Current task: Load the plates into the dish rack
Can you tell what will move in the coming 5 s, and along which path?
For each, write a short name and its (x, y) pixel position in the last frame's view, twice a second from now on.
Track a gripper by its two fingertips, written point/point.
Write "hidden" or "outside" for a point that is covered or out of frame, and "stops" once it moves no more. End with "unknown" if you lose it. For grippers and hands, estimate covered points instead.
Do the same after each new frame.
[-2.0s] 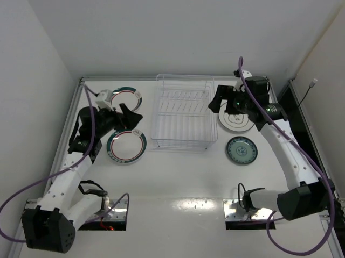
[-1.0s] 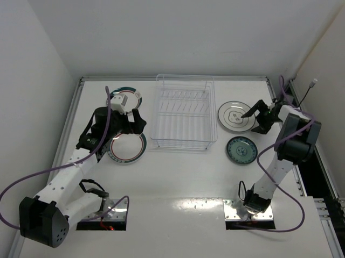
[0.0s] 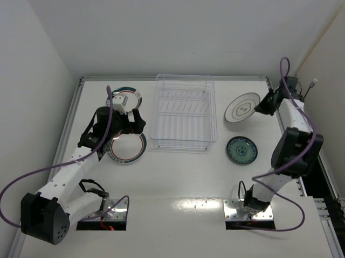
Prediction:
white plate with thin dark rim: (242, 107) (226, 76) (221, 81) (216, 86) (205, 95) stops
small teal patterned plate: (241, 150) (241, 150) (241, 150) (241, 150) (241, 150) (241, 150) (241, 150) (241, 150) (238, 126) (232, 81) (210, 56)
robot's right gripper: (255, 109)/(255, 109) (243, 76)/(243, 76) (226, 83)/(226, 83) (226, 80)/(226, 80) (210, 87)/(211, 87) (220, 94)/(230, 95) (250, 158)/(255, 166) (246, 161)/(248, 169) (241, 159)/(241, 159) (251, 102)/(251, 102) (216, 69)/(216, 69)

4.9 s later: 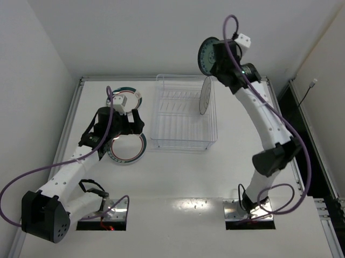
small teal patterned plate: (210, 56) hidden hidden hidden hidden (199, 100) stops
white plate with green and red rim: (126, 145) (126, 145) (126, 145) (126, 145) (126, 145) (126, 145) (126, 145) (126, 145) (130, 142) (113, 97) (132, 92)
robot's left gripper: (127, 122)/(144, 123) (129, 123)/(146, 124) (129, 124)/(146, 125) (130, 125)/(147, 126) (130, 125)/(147, 126) (128, 126)/(145, 126) (97, 140)/(110, 127) (110, 165)/(118, 149) (122, 155)/(122, 155) (102, 109)/(102, 109) (119, 103)/(119, 103)
robot's right gripper: (218, 69)/(218, 69) (205, 81)/(205, 81) (207, 88)/(207, 88) (208, 93)/(208, 93) (202, 99)/(202, 99) (199, 94)/(204, 95) (190, 61)/(198, 64) (197, 68)/(206, 72) (203, 68)/(211, 72) (184, 64)/(190, 68) (153, 78)/(154, 85)

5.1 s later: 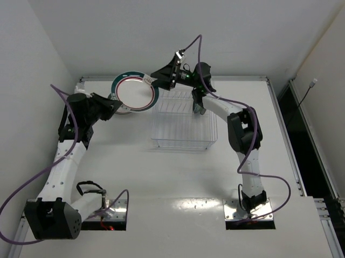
white plate with green and red rim: (135, 91) (141, 92) (139, 82) (148, 86) hidden (195, 94) stops
robot's left gripper: (122, 102)/(122, 102) (126, 102)/(126, 102) (122, 94)/(122, 94) (118, 105)/(128, 91) (91, 120)/(107, 107) (89, 131)/(106, 119) (91, 133)/(108, 121) (91, 133)/(109, 122) (94, 134)/(111, 123) (109, 124)/(122, 113) (119, 123)/(125, 110)
robot's right gripper: (151, 77)/(151, 84) (156, 80)/(156, 86) (160, 77)/(162, 83) (161, 88)/(161, 88) (203, 75)/(204, 75) (206, 89)/(206, 89) (207, 86)/(208, 86) (203, 85)/(203, 85) (197, 94)/(199, 94) (200, 68)/(214, 71) (198, 60)/(214, 63)

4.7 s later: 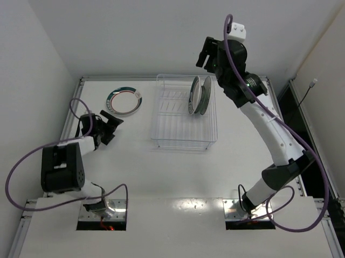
white plate with green and red rim: (124, 101) (128, 99) (132, 98) (130, 93) (134, 74) (150, 83) (147, 90) (160, 86) (175, 82) (188, 80) (187, 89)
robot's left gripper: (116, 133)/(123, 120) (121, 117)/(125, 107) (125, 111)/(125, 111) (109, 101)/(109, 101) (121, 92)/(121, 92) (128, 92)/(128, 92) (124, 93)/(124, 93) (123, 93)/(123, 93) (118, 102)/(126, 92) (112, 119)/(123, 111) (112, 125)/(125, 119)
robot's right gripper: (201, 54)/(216, 58) (203, 61)/(219, 64) (210, 56)/(228, 62) (197, 52)/(208, 58) (161, 79)/(161, 88) (153, 80)/(152, 86) (173, 76)/(172, 83) (155, 76)/(155, 78) (167, 82)/(167, 82) (200, 73)/(200, 73) (198, 78)/(198, 78)

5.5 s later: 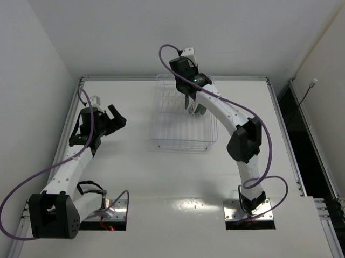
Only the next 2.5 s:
white plate with green and red rim: (188, 90) (188, 89) (188, 88) (187, 90) (187, 97) (187, 98)
robot's right gripper: (196, 78)/(197, 78) (196, 75)/(197, 75) (195, 76)/(195, 76) (194, 76)/(194, 76) (190, 84)/(190, 84) (191, 82)/(192, 82)

